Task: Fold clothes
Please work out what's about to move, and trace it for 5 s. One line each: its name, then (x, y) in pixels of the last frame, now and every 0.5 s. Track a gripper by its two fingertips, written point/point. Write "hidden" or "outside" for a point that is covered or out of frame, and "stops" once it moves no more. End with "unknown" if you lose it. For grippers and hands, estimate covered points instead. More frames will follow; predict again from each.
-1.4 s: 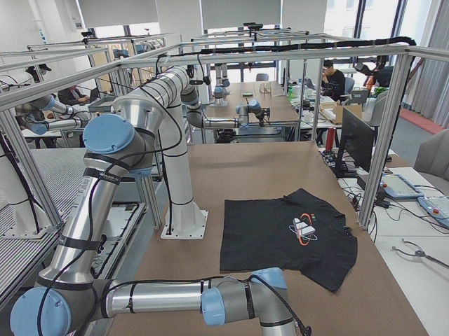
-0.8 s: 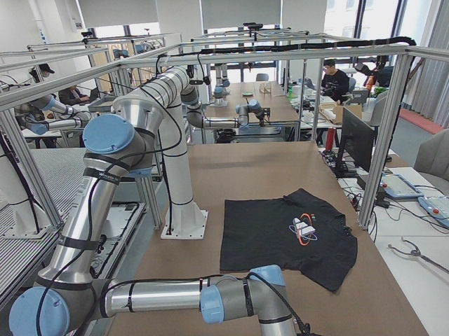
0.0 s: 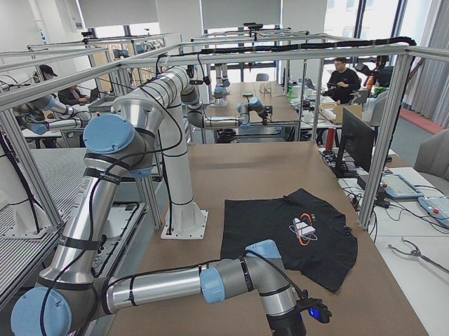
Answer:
left gripper: (267, 125)/(265, 125) (275, 131)/(273, 131) (284, 137)/(281, 137) (292, 146)/(289, 147) (300, 162)/(298, 163) (303, 173)/(300, 173) (302, 181)/(299, 182) (301, 189)/(299, 190) stops
right gripper: outside outside outside (343, 327)/(339, 328) (336, 305)/(333, 307) (332, 297)/(329, 299) (330, 294)/(326, 296) (327, 292)/(323, 294) stops

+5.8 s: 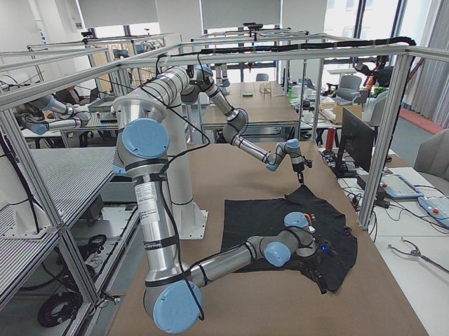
left gripper: (302, 185)/(302, 185) (303, 191)/(302, 191) (304, 197)/(303, 197) (305, 203)/(304, 204) (306, 208)/(304, 209) (307, 212)/(304, 214) (306, 213)/(304, 215) (305, 213)/(303, 215) (305, 213)/(303, 216) (306, 212)/(304, 214) (306, 209)/(304, 211)
right gripper: (326, 292)/(323, 294) (326, 292)/(322, 294) (325, 292)/(321, 294) (325, 292)/(321, 293) (328, 292)/(325, 294) (332, 292)/(329, 294) (333, 291)/(329, 293) (333, 291)/(330, 292) (332, 290)/(330, 291) (330, 273)/(329, 274) (327, 245)/(326, 246)

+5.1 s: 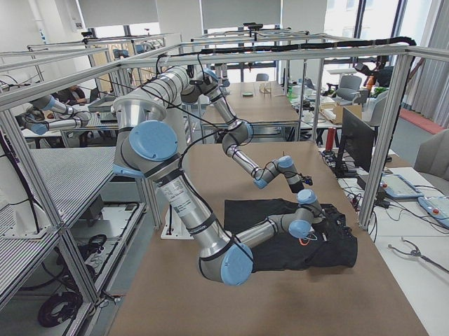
left gripper: (307, 209)/(304, 211) (305, 205)/(303, 207) (303, 201)/(301, 203) (298, 198)/(295, 200) (262, 199)/(259, 201) (236, 198)/(233, 200) (231, 200)/(228, 201) (228, 200)/(225, 202) stops
right gripper: (327, 242)/(326, 243) (318, 238)/(316, 239) (310, 233)/(307, 234) (298, 230)/(294, 231) (255, 236)/(252, 237) (227, 240)/(224, 242) (223, 251)/(219, 252) (221, 256)/(217, 258) (221, 257)/(218, 258) (222, 259)/(218, 261) (222, 263)/(219, 264)

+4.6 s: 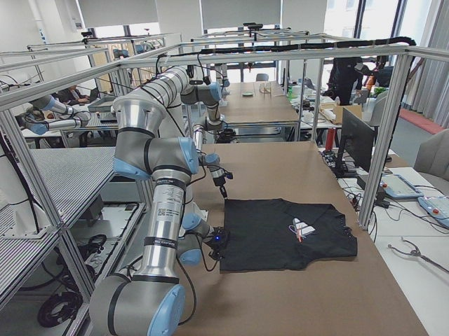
black printed t-shirt: (285, 234) (285, 234) (285, 234) (285, 233) (286, 230) (290, 229) (295, 229) (267, 225) (250, 224) (260, 227) (267, 227)
left gripper: (227, 200)/(226, 200) (227, 199)/(226, 199) (227, 198)/(226, 198) (229, 194)/(228, 194) (235, 183)/(234, 183) (243, 175)/(242, 175) (252, 168)/(252, 168) (232, 163)/(231, 163) (223, 161)/(223, 161) (245, 164)/(245, 164) (267, 167)/(267, 167)
right gripper: (222, 259)/(218, 261) (222, 263)/(219, 265) (223, 267)/(220, 269) (225, 264)/(223, 265) (232, 248)/(230, 249) (240, 238)/(238, 239) (249, 230)/(248, 231) (224, 226)/(223, 227) (213, 225)/(211, 226) (234, 232)/(232, 233) (254, 237)/(252, 238)

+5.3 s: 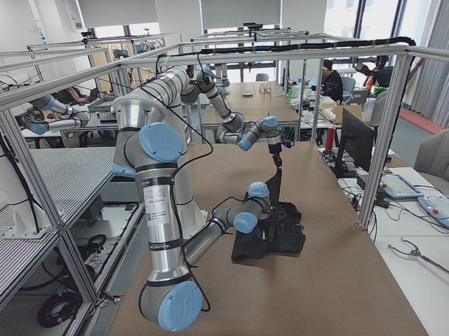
black printed t-shirt: (270, 227) (271, 228) (273, 229) (274, 230) (274, 230) (274, 230) (274, 230) (275, 229) (281, 226) (286, 224) (293, 223)
left gripper: (280, 168)/(279, 168) (285, 174)/(284, 174) (291, 180)/(288, 181) (287, 185)/(284, 186) (266, 188)/(263, 189) (258, 190)/(255, 191) (255, 191)/(254, 191) (258, 191)/(257, 191) (275, 189)/(274, 189) (292, 187)/(291, 187) (311, 190)/(310, 190)
right gripper: (265, 239)/(263, 239) (275, 245)/(273, 245) (285, 250)/(282, 252) (291, 254)/(288, 255) stops

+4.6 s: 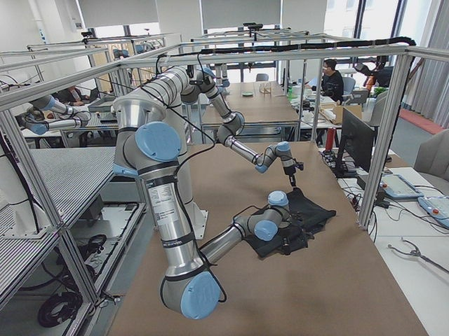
black printed t-shirt: (287, 223) (294, 223) (300, 223) (300, 224) (301, 224) (300, 224) (296, 225) (293, 226) (291, 227) stops
left gripper: (295, 187)/(294, 187) (313, 191)/(313, 191) (326, 193)/(325, 193) (323, 190)/(322, 190) (321, 187)/(319, 188) (320, 186)/(317, 187) (319, 187)/(316, 188) stops
right gripper: (289, 254)/(286, 255) (289, 254)/(286, 255) (287, 253)/(283, 255) (279, 251)/(276, 252) (272, 249)/(268, 250) (266, 248)/(264, 249) (261, 247)/(259, 248) (256, 246)/(254, 247) (255, 243)/(253, 244) (259, 239)/(256, 240) (263, 235)/(259, 236)

